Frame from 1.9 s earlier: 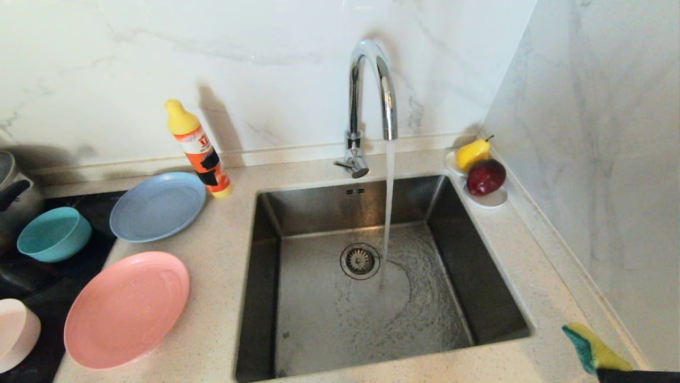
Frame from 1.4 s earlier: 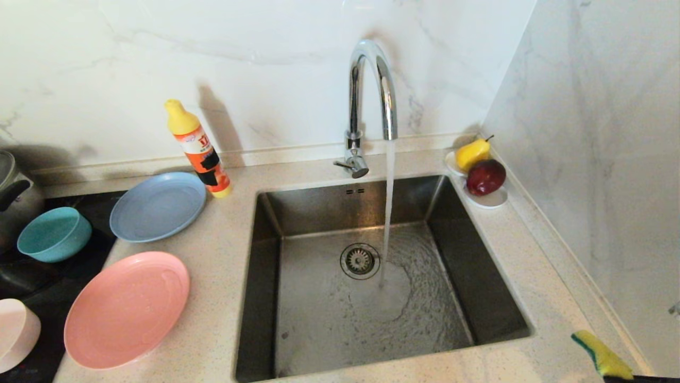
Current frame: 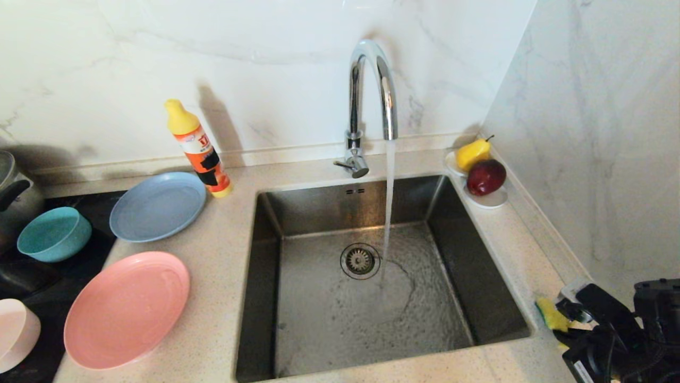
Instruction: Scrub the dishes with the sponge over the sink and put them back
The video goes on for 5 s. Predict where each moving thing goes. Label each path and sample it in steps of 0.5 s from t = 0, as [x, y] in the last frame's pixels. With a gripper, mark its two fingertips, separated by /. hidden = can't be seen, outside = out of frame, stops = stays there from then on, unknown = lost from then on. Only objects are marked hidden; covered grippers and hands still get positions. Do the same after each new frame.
yellow and green sponge: [556, 321] [550, 313] [547, 311] [547, 307] [547, 303] [547, 298] [548, 298] [547, 297] [540, 292] [535, 286] [535, 286]
robot's right gripper: [559, 333]/[560, 333] [552, 326]/[552, 326] [550, 325]/[551, 324] [546, 324]/[556, 318] [534, 329]/[566, 308] [526, 315]/[571, 296] [517, 318]/[567, 309] [509, 311]/[559, 306] [498, 310]/[548, 307] [504, 289]/[556, 283] [516, 278]/[558, 273]

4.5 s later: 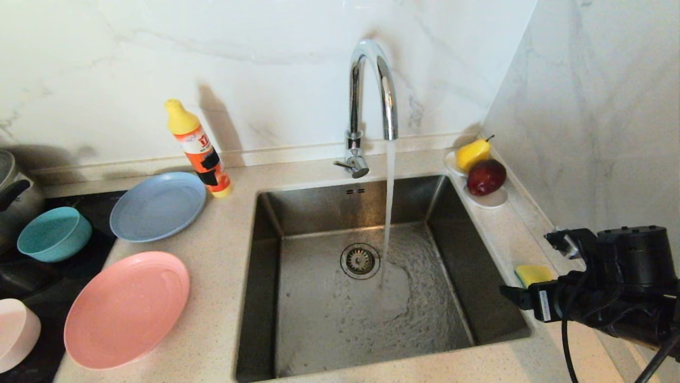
robot's right gripper: [504, 289]/[556, 284] [513, 280]/[558, 275] [571, 259]/[572, 258] [666, 359]/[667, 358] outside outside stops

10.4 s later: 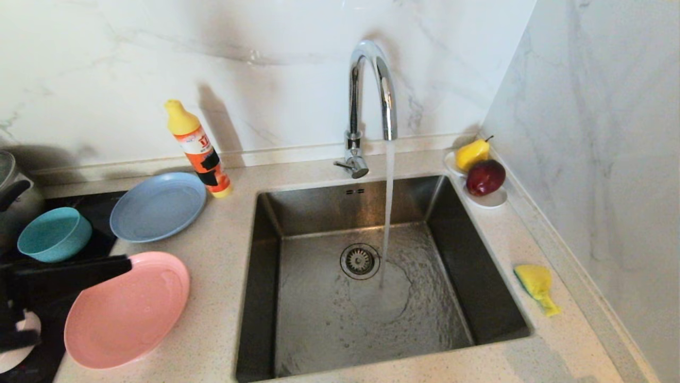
robot's left gripper: [130, 262]/[130, 262] [296, 228]/[296, 228] [344, 230]/[345, 230] [351, 206]/[351, 206] [346, 185]/[346, 185] [340, 173]/[341, 173] [337, 163]/[337, 163] [336, 155]/[336, 155] [328, 151]/[328, 151] [319, 158]/[319, 158] [234, 161]/[235, 161]

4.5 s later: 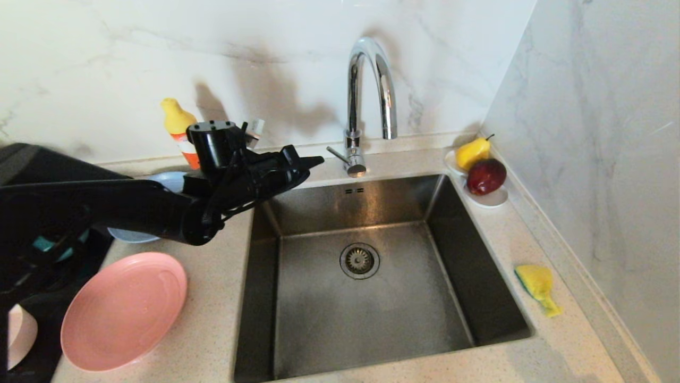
robot's left gripper: [316, 159]/[317, 158] [224, 160]/[225, 160] [19, 151]/[21, 151] [27, 182]/[28, 182] [45, 195]/[46, 195] [71, 223]/[74, 222] [80, 250]/[113, 229] [107, 252]/[144, 222] [111, 251]/[149, 218] [117, 249]/[148, 222] [120, 243]/[124, 240]

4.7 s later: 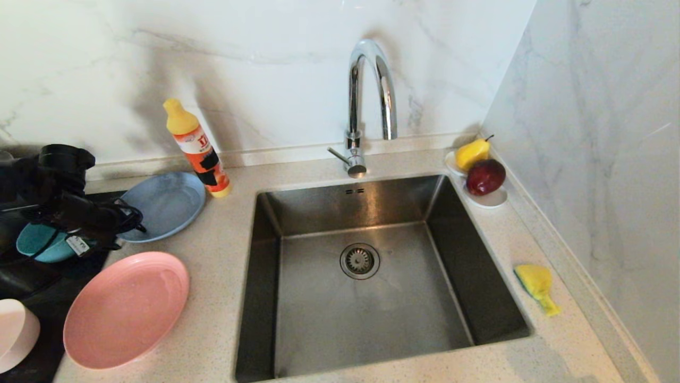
blue plate: [158, 206] [149, 200] [139, 193] [130, 188] [129, 219] [128, 250] [133, 259] [121, 260] [99, 286] [104, 304] [121, 303]
robot's left gripper: [121, 249]/[142, 232] [109, 244]/[113, 242] [94, 225]/[95, 225] [71, 196]/[71, 195] [57, 215]/[57, 214] [54, 259]/[55, 259] [66, 277]/[67, 276] [44, 274]/[45, 274] [8, 304]/[9, 304] [18, 331]/[19, 331] [49, 324]/[50, 323]

